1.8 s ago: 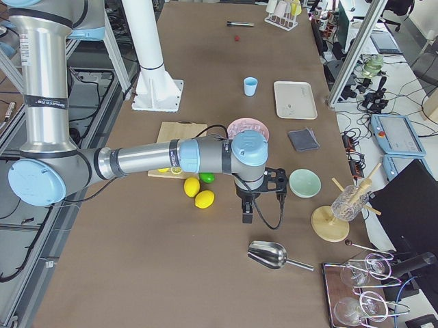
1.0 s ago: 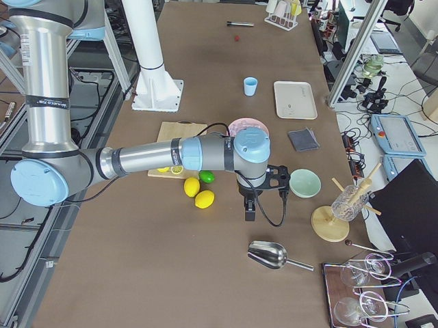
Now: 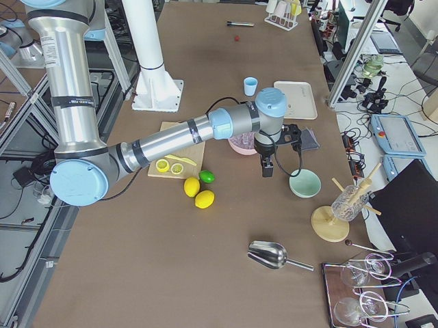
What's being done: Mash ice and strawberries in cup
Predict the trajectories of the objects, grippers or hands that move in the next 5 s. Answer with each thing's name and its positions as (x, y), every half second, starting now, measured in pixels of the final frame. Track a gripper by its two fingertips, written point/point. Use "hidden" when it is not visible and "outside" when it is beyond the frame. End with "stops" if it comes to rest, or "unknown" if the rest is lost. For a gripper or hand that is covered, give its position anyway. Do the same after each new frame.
clear ice cube: (250, 143) (250, 143) (250, 143) (250, 143) (250, 143) (250, 143) (250, 143) (250, 143) (250, 143) (250, 143) (253, 124)
robot's right gripper: (261, 154)/(265, 175) (256, 138)/(263, 154) (251, 129)/(258, 144) (245, 130)/(251, 143) (244, 134)/(248, 144) (243, 137)/(247, 145) (244, 137)/(247, 144) (245, 135)/(249, 142) (245, 139)/(248, 144) (246, 139)/(248, 143) (250, 131)/(252, 135)

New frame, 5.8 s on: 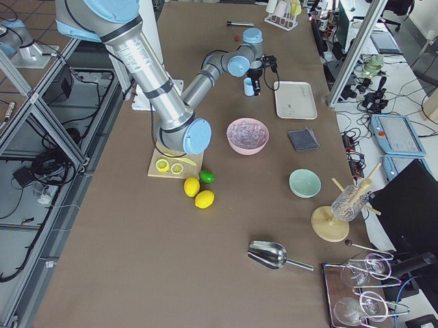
clear ice cube: (257, 95) (255, 87) (253, 81) hidden hidden hidden hidden hidden hidden hidden hidden
robot's right gripper: (256, 90)/(257, 94) (257, 78)/(257, 82) (252, 77)/(252, 81) (249, 76)/(249, 81) (249, 76)/(250, 88) (252, 95)/(255, 107) (251, 118)/(256, 131) (242, 131)/(248, 141) (238, 133)/(245, 141) (243, 132)/(250, 140) (249, 136)/(255, 143)

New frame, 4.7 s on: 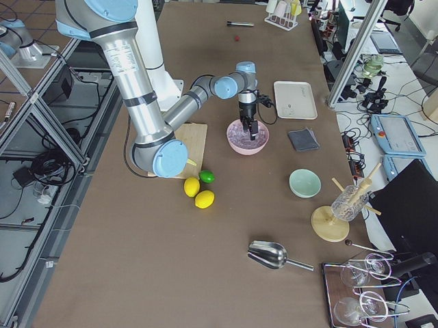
robot's right gripper: (245, 133)/(252, 140) (250, 138)/(256, 145) (251, 141)/(256, 147) (249, 142)/(253, 147) (249, 144)/(251, 147) (250, 145)/(252, 148) (251, 145)/(252, 145) (249, 143)/(252, 147) (247, 143)/(251, 148) (248, 145)/(250, 148) (249, 147)/(250, 148)

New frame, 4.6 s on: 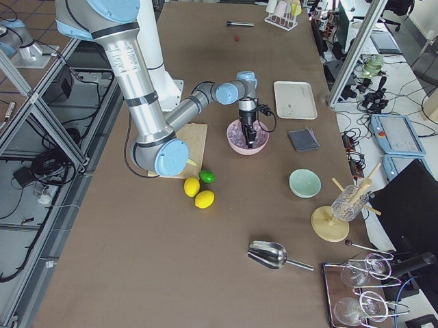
robot's right gripper: (248, 146)/(250, 148) (250, 147)/(251, 148) (252, 145)/(253, 146) (247, 139)/(250, 143) (241, 140)/(244, 144) (239, 143)/(242, 146) (239, 144)/(241, 146) (242, 144)/(242, 144) (242, 140)/(245, 144) (239, 140)/(243, 144) (238, 142)/(241, 145)

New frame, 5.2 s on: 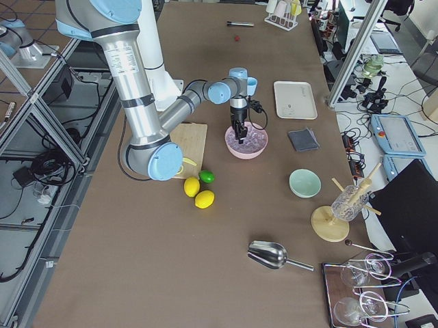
clear ice cube: (240, 145) (240, 145) (240, 145) (240, 145) (240, 145) (239, 145) (238, 145) (244, 140) (253, 113) (258, 91) (254, 83)
robot's right gripper: (238, 140)/(241, 144) (238, 139)/(242, 144) (237, 141)/(241, 145) (237, 143)/(240, 146) (237, 142)/(240, 146) (236, 143)/(239, 146) (236, 144)/(238, 147) (242, 139)/(244, 142) (256, 109)/(258, 112) (258, 85)/(258, 88) (253, 75)/(254, 78)

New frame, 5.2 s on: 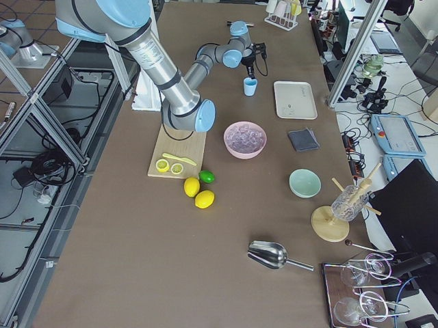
robot's right gripper: (253, 75)/(254, 79) (253, 76)/(253, 80) (251, 71)/(252, 83) (248, 88)/(251, 101) (246, 117)/(249, 129) (243, 134)/(247, 143) (241, 137)/(246, 146) (239, 138)/(243, 146) (238, 144)/(242, 148) (239, 147)/(242, 151) (239, 148)/(242, 151)

